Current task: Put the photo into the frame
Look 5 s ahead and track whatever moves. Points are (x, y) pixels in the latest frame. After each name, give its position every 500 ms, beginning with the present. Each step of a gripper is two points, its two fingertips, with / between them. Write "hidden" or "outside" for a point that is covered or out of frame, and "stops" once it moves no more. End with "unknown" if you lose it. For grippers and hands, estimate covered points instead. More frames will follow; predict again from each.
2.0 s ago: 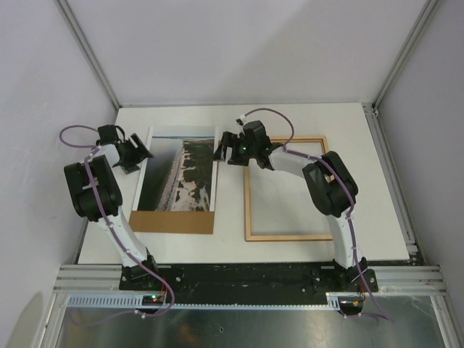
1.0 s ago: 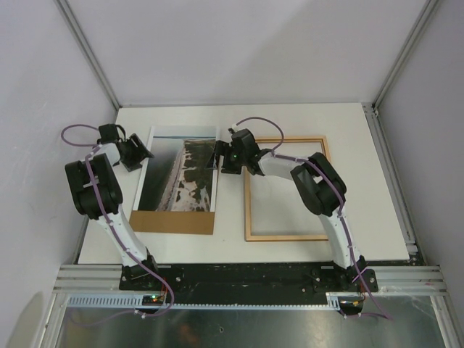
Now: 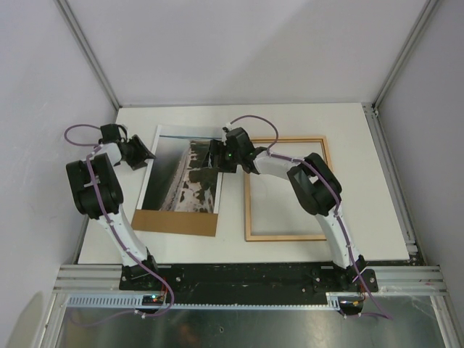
coastal landscape photo: (183, 168) (185, 168) (186, 168) (187, 168) (189, 170) (189, 170) (189, 170) (191, 170) (212, 152) (284, 132) (308, 135)
robot's left gripper: (148, 164)/(156, 158) (150, 164)/(156, 158) (152, 163)/(157, 158) (153, 162)/(157, 158) (154, 165)/(158, 162) (154, 165)/(158, 162) (155, 165)/(158, 162) (156, 165)/(159, 161) (143, 148)/(154, 139) (199, 156)/(213, 152) (210, 161)/(225, 157)
robot's right gripper: (202, 167)/(217, 170) (211, 165)/(228, 168) (213, 166)/(229, 170) (211, 166)/(226, 169) (216, 166)/(228, 171) (214, 161)/(220, 164) (216, 167)/(222, 170) (215, 171)/(216, 172) (228, 153)/(228, 153) (310, 144)/(310, 144) (302, 140)/(302, 140)

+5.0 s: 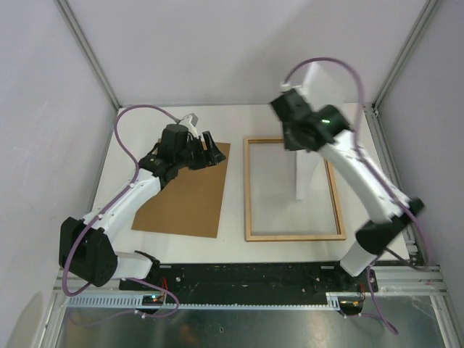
coastal landscape photo: (310, 136) (284, 162) (276, 173) (274, 176) (274, 176) (274, 176) (274, 176) (277, 173) (276, 176) (276, 179) (282, 183)
robot's left gripper: (210, 161)/(225, 157) (193, 161)/(208, 154) (201, 171)/(215, 162) (219, 182)/(229, 171) (233, 183)/(242, 172) (229, 186)/(239, 175) (236, 184)/(245, 173) (244, 172)/(248, 168) (245, 158)/(245, 158) (243, 172)/(243, 172) (251, 174)/(251, 174)
robot's right gripper: (296, 143)/(296, 143) (250, 160)/(250, 159) (239, 191)/(255, 185) (264, 144)/(286, 146) (296, 142)/(317, 147) (301, 144)/(321, 150) (301, 142)/(320, 147) (302, 139)/(321, 145) stops

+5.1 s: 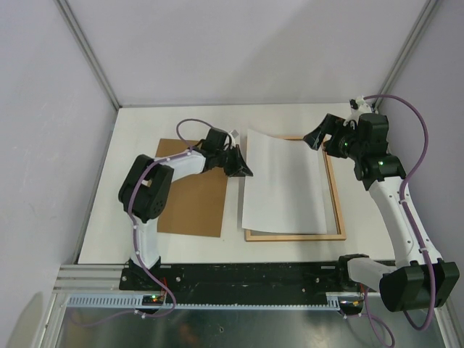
coastal landscape photo: (284, 184) (284, 184) (285, 184) (286, 184) (288, 184) (288, 184) (293, 184) stops
robot's left gripper: (252, 175)/(252, 175) (254, 173)/(254, 173) (254, 175)/(254, 175) (253, 175)/(253, 175) (256, 173)/(256, 173) (255, 174)/(255, 174) (261, 174)/(261, 174) (264, 174)/(264, 174) (255, 176)/(267, 169) (239, 170)/(250, 165) (177, 162)/(189, 155)
robot's right gripper: (305, 137)/(324, 143) (305, 137)/(323, 143) (305, 137)/(323, 143) (304, 138)/(323, 143) (304, 138)/(322, 143) (303, 137)/(321, 143) (302, 138)/(319, 144) (301, 138)/(319, 144) (300, 139)/(318, 144) (289, 145)/(308, 149) (249, 171)/(267, 172)

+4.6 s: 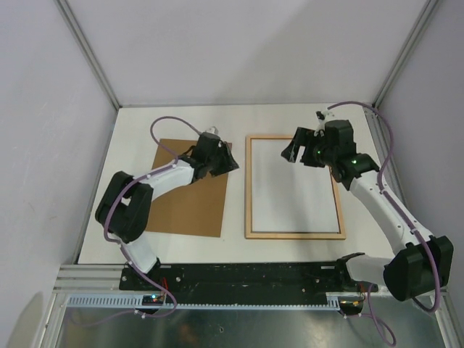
brown backing board: (186, 186) (186, 186) (186, 186) (184, 186) (183, 186) (179, 186) (173, 181) (177, 181) (180, 182) (196, 175) (213, 164)
robot's left gripper: (227, 170)/(237, 166) (154, 162)/(165, 153) (140, 172)/(150, 162) (142, 172)/(151, 163) (148, 167)/(155, 160) (147, 166)/(153, 159) (142, 173)/(148, 166) (158, 172)/(164, 165) (169, 174)/(175, 166) (194, 164)/(207, 159) (219, 169)/(239, 170)
robot's right gripper: (283, 153)/(302, 156) (235, 179)/(252, 180) (215, 183)/(232, 185) (211, 179)/(228, 181) (208, 178)/(224, 181) (203, 177)/(218, 182) (194, 153)/(204, 160) (186, 149)/(194, 156) (189, 164)/(195, 168) (214, 169)/(214, 169) (231, 151)/(231, 151)

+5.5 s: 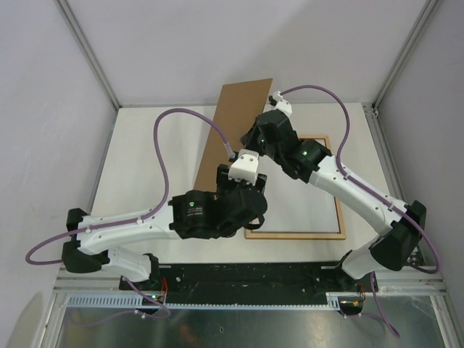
coastal landscape photo: (294, 185) (294, 185) (294, 185) (294, 185) (294, 185) (294, 185) (294, 185) (294, 185) (282, 184) (265, 181) (254, 179)
brown backing board: (231, 149) (240, 144) (249, 140) (253, 139) (242, 139) (219, 132) (218, 122) (220, 120) (221, 129) (225, 143) (231, 156)
wooden picture frame: (291, 186) (291, 186) (291, 186) (291, 186) (291, 186) (291, 186) (291, 186) (291, 186) (280, 185) (265, 182) (253, 179)
robot's left gripper: (235, 178)/(258, 184) (240, 172)/(261, 178) (238, 164)/(254, 167) (247, 165)/(248, 165) (238, 163)/(238, 163) (208, 137)/(208, 137) (208, 130)/(208, 130) (205, 130)/(205, 130) (202, 138)/(202, 138) (202, 157)/(202, 157) (206, 159)/(206, 159)
robot's right gripper: (242, 139)/(242, 139) (251, 134)/(251, 134) (259, 129)/(259, 129) (262, 127)/(262, 127) (256, 110)/(275, 119) (312, 121)/(331, 134) (350, 167)/(351, 168) (346, 188)/(346, 188) (333, 193)/(333, 193) (307, 193)/(307, 193) (300, 189)/(300, 189)

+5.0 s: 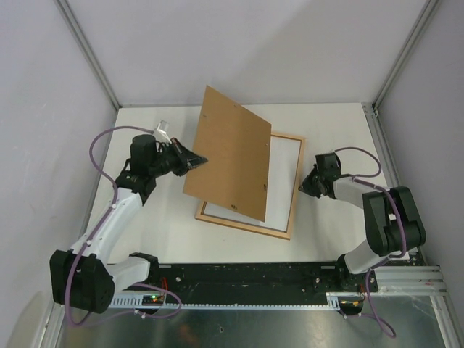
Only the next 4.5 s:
brown backing board: (231, 156) (236, 159) (240, 162) (244, 164) (247, 166) (250, 168) (249, 169) stops
robot's left gripper: (206, 159)/(206, 159) (211, 160)/(211, 160) (215, 162)/(215, 162) (216, 164)/(216, 164) (222, 169)/(222, 169) (226, 176)/(226, 176) (225, 186)/(230, 180) (217, 180)/(230, 173) (212, 186)/(231, 181) (208, 181)/(230, 182)
robot's right gripper: (300, 188)/(300, 188) (297, 172)/(297, 172) (295, 167)/(295, 167) stops

